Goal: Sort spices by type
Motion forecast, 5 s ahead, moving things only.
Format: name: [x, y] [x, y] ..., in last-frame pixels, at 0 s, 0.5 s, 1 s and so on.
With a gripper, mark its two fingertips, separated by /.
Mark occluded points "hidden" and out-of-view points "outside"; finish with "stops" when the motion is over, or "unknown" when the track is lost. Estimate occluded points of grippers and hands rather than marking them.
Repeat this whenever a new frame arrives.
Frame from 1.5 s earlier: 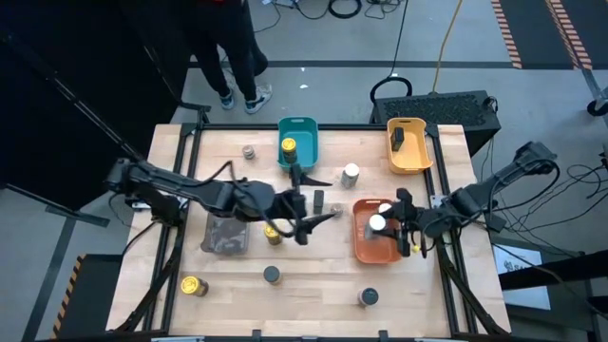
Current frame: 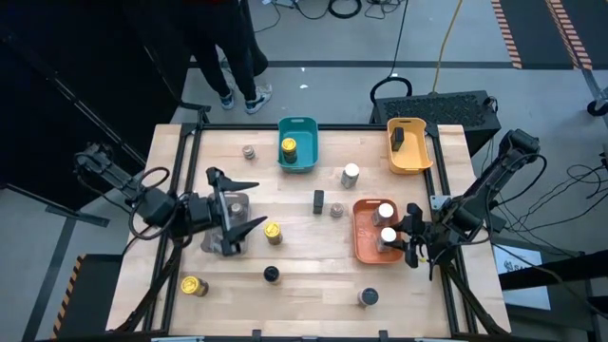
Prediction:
robot's left gripper: [259, 184]/[267, 217] [259, 184]/[267, 216] [259, 184]/[267, 216] [260, 184]/[268, 216] [238, 162]/[259, 182] [255, 194]/[264, 218] [247, 195]/[257, 217] [245, 190]/[256, 212] stops
robot's right gripper: [385, 242]/[386, 231] [384, 245]/[385, 233] [384, 248]/[385, 233] [386, 243]/[388, 227] [377, 215]/[382, 198] [362, 199]/[368, 184] [349, 201]/[354, 186] [340, 209]/[340, 193] [338, 215]/[339, 200] [335, 216]/[336, 201] [332, 225]/[332, 216]

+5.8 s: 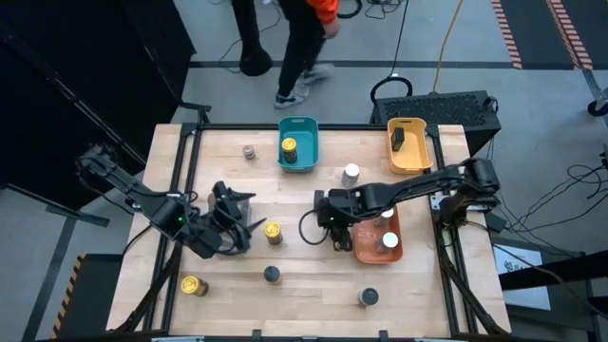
small silver-capped shaker: hidden [329, 232] [329, 232] [329, 232] [329, 232] [329, 232] [327, 231] [324, 228] [269, 223] [233, 225] [227, 226]
robot's left gripper: [257, 195]/[267, 218] [301, 206]/[306, 230] [325, 215]/[327, 237] [329, 220]/[331, 241] [330, 221]/[332, 241] [331, 220]/[333, 235] [333, 226]/[334, 238] [328, 220]/[330, 233] [274, 209]/[278, 223] [232, 220]/[236, 232] [229, 220]/[234, 231]
robot's right gripper: [329, 235]/[328, 221] [351, 227]/[351, 211] [360, 205]/[362, 189] [357, 205]/[359, 188] [354, 207]/[356, 190] [354, 207]/[356, 190] [355, 207]/[357, 190] [355, 207]/[356, 190] [353, 207]/[355, 190] [351, 202]/[353, 186] [348, 204]/[350, 188]

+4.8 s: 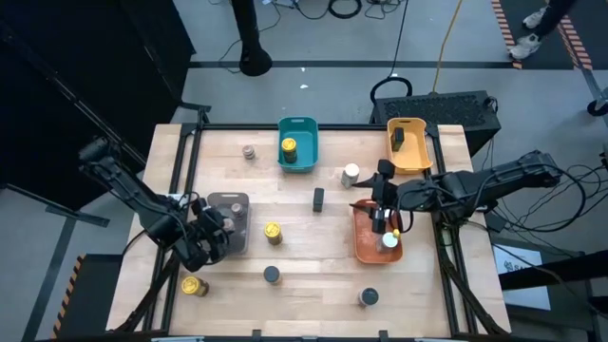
robot's left gripper: [229, 219]/[234, 231] [227, 221]/[233, 231] [231, 218]/[236, 229] [232, 218]/[237, 229] [236, 217]/[241, 228] [238, 217]/[243, 227] [237, 215]/[244, 227] [238, 217]/[244, 230] [240, 209]/[246, 224] [245, 228]/[247, 245] [249, 266]/[248, 273]
robot's right gripper: [350, 203]/[352, 187] [347, 204]/[349, 188] [346, 204]/[349, 188] [347, 204]/[349, 188] [347, 204]/[349, 188] [347, 204]/[349, 188] [347, 205]/[349, 188] [347, 204]/[349, 188] [338, 205]/[340, 187] [306, 229]/[305, 211] [313, 263]/[311, 254]

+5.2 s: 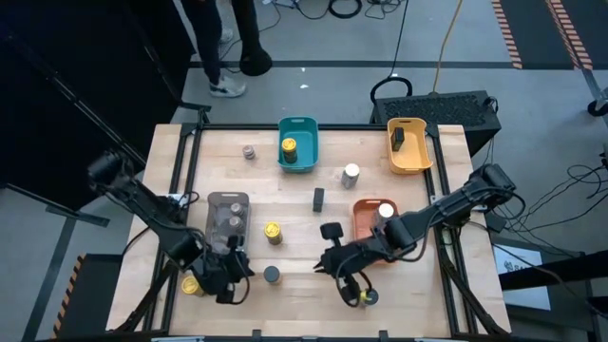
black-capped spice jar: [273, 276] [274, 276] [275, 277] [276, 277] [276, 276] [276, 276] [287, 265] [323, 191] [396, 144] hidden hidden
robot's left gripper: [254, 275]/[254, 276] [262, 275]/[262, 275] [269, 275]/[269, 275] [269, 274]/[269, 274] [270, 273]/[270, 273] [270, 273]/[270, 273] [270, 272]/[270, 272] [270, 268]/[270, 268] [272, 262]/[272, 262] stops
robot's right gripper: [315, 270]/[315, 269] [316, 269]/[316, 269] [292, 268]/[290, 261] [278, 286]/[273, 262] [274, 290]/[269, 266] [272, 281]/[270, 269] [283, 270]/[280, 257] [316, 193]/[319, 181] [404, 123]/[415, 122] [422, 118]/[433, 120] [419, 116]/[430, 118]

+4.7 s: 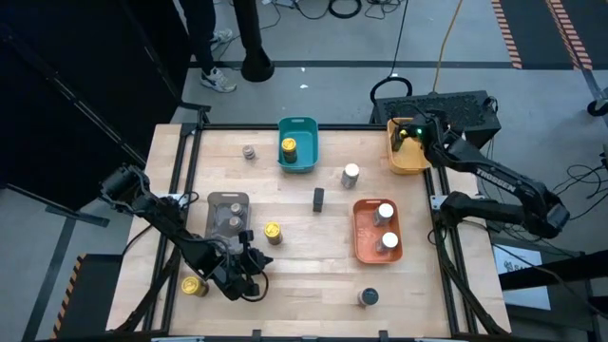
robot's right gripper: [419, 118]/[430, 119] [418, 118]/[429, 119] [413, 127]/[423, 129] [414, 130]/[423, 132] [412, 132]/[421, 134] [408, 134]/[421, 136] [409, 127]/[422, 129] [391, 125]/[404, 123] [380, 143]/[384, 141] [404, 152]/[404, 152] [414, 150]/[414, 150]

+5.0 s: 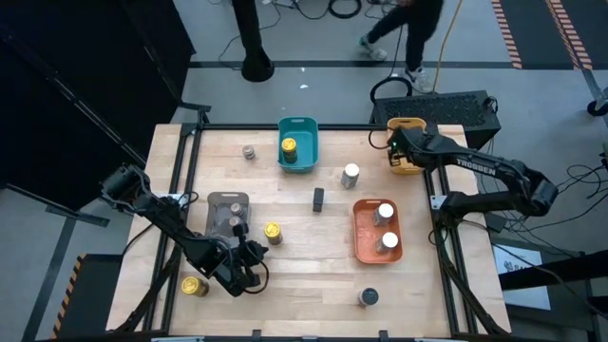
robot's left gripper: [268, 249]/[268, 249] [268, 249]/[268, 249] [267, 248]/[267, 248] [267, 248]/[267, 248] [267, 248]/[267, 248] [266, 247]/[266, 247] [266, 246]/[266, 246] [274, 252]/[274, 252] [291, 250]/[291, 250] [271, 232]/[272, 236] [271, 217]/[276, 237]
robot's right gripper: [414, 150]/[414, 150] [415, 147]/[415, 147] [416, 145]/[416, 145] [417, 141]/[417, 141] [415, 147]/[415, 147] [413, 145]/[413, 145] [411, 143]/[411, 143] [387, 153]/[387, 153] [368, 156]/[368, 156] [367, 162]/[367, 162] [367, 164]/[367, 164]

